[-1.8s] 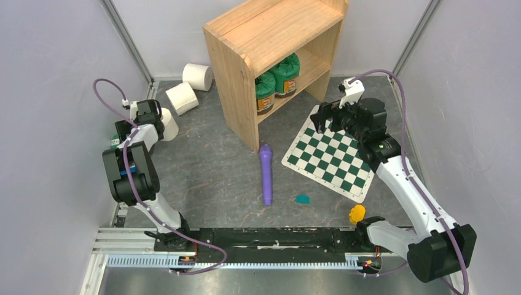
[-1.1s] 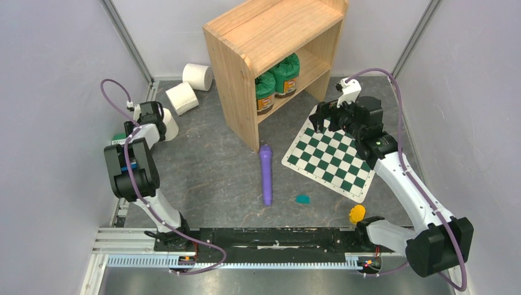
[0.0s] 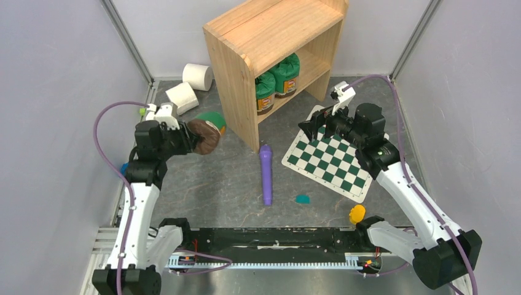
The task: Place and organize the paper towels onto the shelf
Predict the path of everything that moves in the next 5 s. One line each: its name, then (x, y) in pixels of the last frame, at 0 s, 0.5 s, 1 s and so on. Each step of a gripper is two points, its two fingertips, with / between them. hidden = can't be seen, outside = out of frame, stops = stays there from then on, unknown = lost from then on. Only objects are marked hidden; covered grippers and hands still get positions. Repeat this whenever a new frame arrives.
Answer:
green wrapped paper roll: (207, 132) (233, 150) (239, 147) (243, 147) (245, 149) (248, 152) (251, 143) (286, 123) (326, 90) (327, 72) (322, 64)
robot's left gripper: (190, 137)/(198, 137) (220, 155)/(225, 154) (229, 149)/(230, 150) (233, 150)/(233, 152) (236, 151)/(236, 154) (238, 152)/(237, 155) (236, 148)/(239, 155) (202, 150)/(222, 151) (186, 157)/(210, 155) stops
robot's right gripper: (299, 124)/(319, 111) (277, 141)/(290, 126) (272, 146)/(277, 128) (267, 156)/(265, 134) (264, 161)/(259, 141) (262, 157)/(260, 150) (263, 151)/(262, 147) (285, 128)/(288, 124) (322, 94)/(326, 91) (323, 76)/(326, 72) (316, 75)/(318, 71)

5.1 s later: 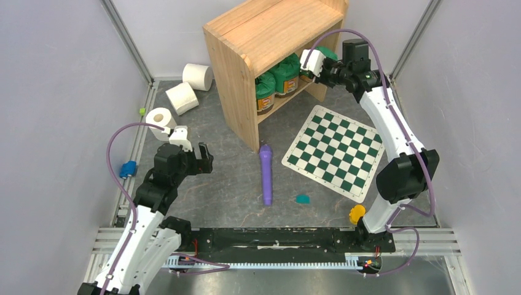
green wrapped paper roll: (320, 64) (319, 64) (316, 64) (315, 63) (315, 61) (316, 60) (316, 60) (315, 60) (310, 60) stops
robot's right gripper: (314, 75)/(315, 71) (313, 75)/(316, 66) (313, 67)/(316, 55) (313, 61)/(316, 51) (313, 65)/(323, 49) (337, 55)/(358, 42) (347, 58)/(370, 50) (332, 52)/(355, 40) (323, 50)/(344, 36) (339, 63)/(364, 52) (317, 76)/(338, 62)

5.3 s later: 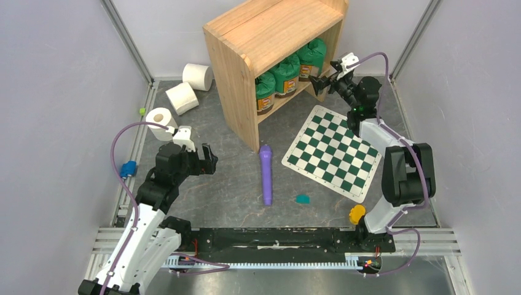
white paper roll: (163, 124) (163, 124) (163, 124) (163, 124) (163, 124) (163, 124) (164, 122) (172, 117) (198, 129) (221, 149) (235, 164)
robot's left gripper: (194, 157)/(216, 158) (194, 156)/(216, 157) (194, 156)/(216, 158) (188, 150)/(211, 149) (153, 128)/(175, 117) (141, 125)/(156, 113) (152, 125)/(157, 121) (154, 120)/(160, 115) (182, 128)/(190, 126) (208, 148)/(215, 148) (223, 157)/(230, 159)
robot's right gripper: (311, 76)/(331, 62) (312, 63)/(334, 52) (328, 62)/(352, 55) (341, 82)/(368, 76) (327, 120)/(352, 115) (326, 127)/(351, 120) (328, 127)/(353, 119) (308, 139)/(328, 122) (277, 164)/(287, 139) (249, 178)/(255, 150) (238, 173)/(246, 146)

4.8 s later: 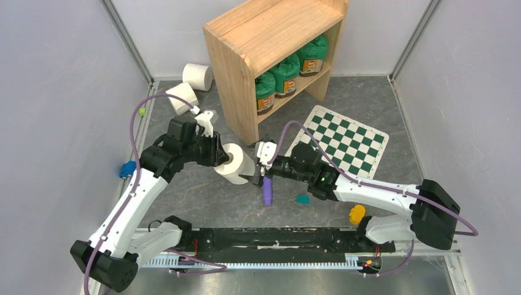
white paper roll: (234, 164) (236, 166) (238, 167) (240, 166) (248, 152) (274, 102) (304, 45) (320, 10) (313, 4) stops
robot's left gripper: (221, 156)/(228, 158) (226, 158)/(232, 161) (229, 158)/(236, 162) (229, 158)/(235, 162) (212, 132)/(233, 149) (185, 133)/(212, 141) (190, 145)/(216, 152) (191, 150)/(216, 156) stops
robot's right gripper: (239, 174)/(246, 146) (238, 176)/(245, 149) (238, 179)/(244, 152) (239, 178)/(244, 153) (248, 166)/(255, 141) (272, 113)/(288, 88) (299, 49)/(326, 30) outside outside outside (320, 1)/outside

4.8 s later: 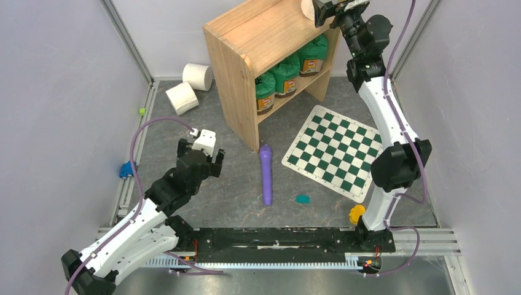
white paper roll: (182, 98) (182, 98) (182, 98) (182, 98) (182, 98) (182, 98) (182, 98) (184, 99) (184, 108) (190, 125) (206, 147)
robot's left gripper: (192, 151)/(217, 157) (191, 150)/(216, 156) (193, 146)/(218, 150) (178, 135)/(197, 125) (168, 113)/(178, 100) (169, 101)/(175, 89) (172, 103)/(176, 91) (175, 99)/(176, 92) (175, 107)/(178, 101) (187, 131)/(195, 126) (205, 158)/(215, 157)
robot's right gripper: outside (332, 8)/outside (340, 83)/(371, 74) (333, 119)/(359, 111) (329, 122)/(356, 112) (328, 124)/(354, 114) (330, 122)/(357, 113) (330, 122)/(357, 114) (323, 126)/(348, 115) (298, 140)/(317, 122) (270, 162)/(282, 139)

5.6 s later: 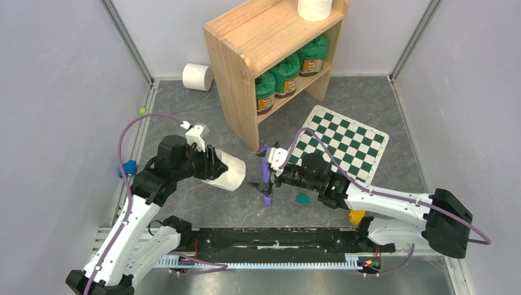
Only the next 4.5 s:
white paper roll: (225, 170) (237, 173) (248, 171) (253, 171) (254, 170) (255, 170) (260, 169) (268, 164) (269, 156) (269, 146)
robot's left gripper: (217, 165)/(227, 167) (231, 170)/(238, 177) (239, 168)/(244, 179) (251, 170)/(253, 183) (255, 170)/(257, 184) (257, 176)/(258, 189) (257, 168)/(259, 185) (249, 140)/(260, 169) (216, 128)/(239, 141) (208, 142)/(231, 145)
robot's right gripper: (247, 181)/(256, 154) (244, 183)/(250, 154) (251, 180)/(253, 151) (259, 176)/(258, 147) (263, 177)/(261, 149) (265, 182)/(259, 155) (265, 176)/(261, 152) (269, 165)/(269, 143) (270, 158)/(271, 137) (268, 143)/(271, 120)

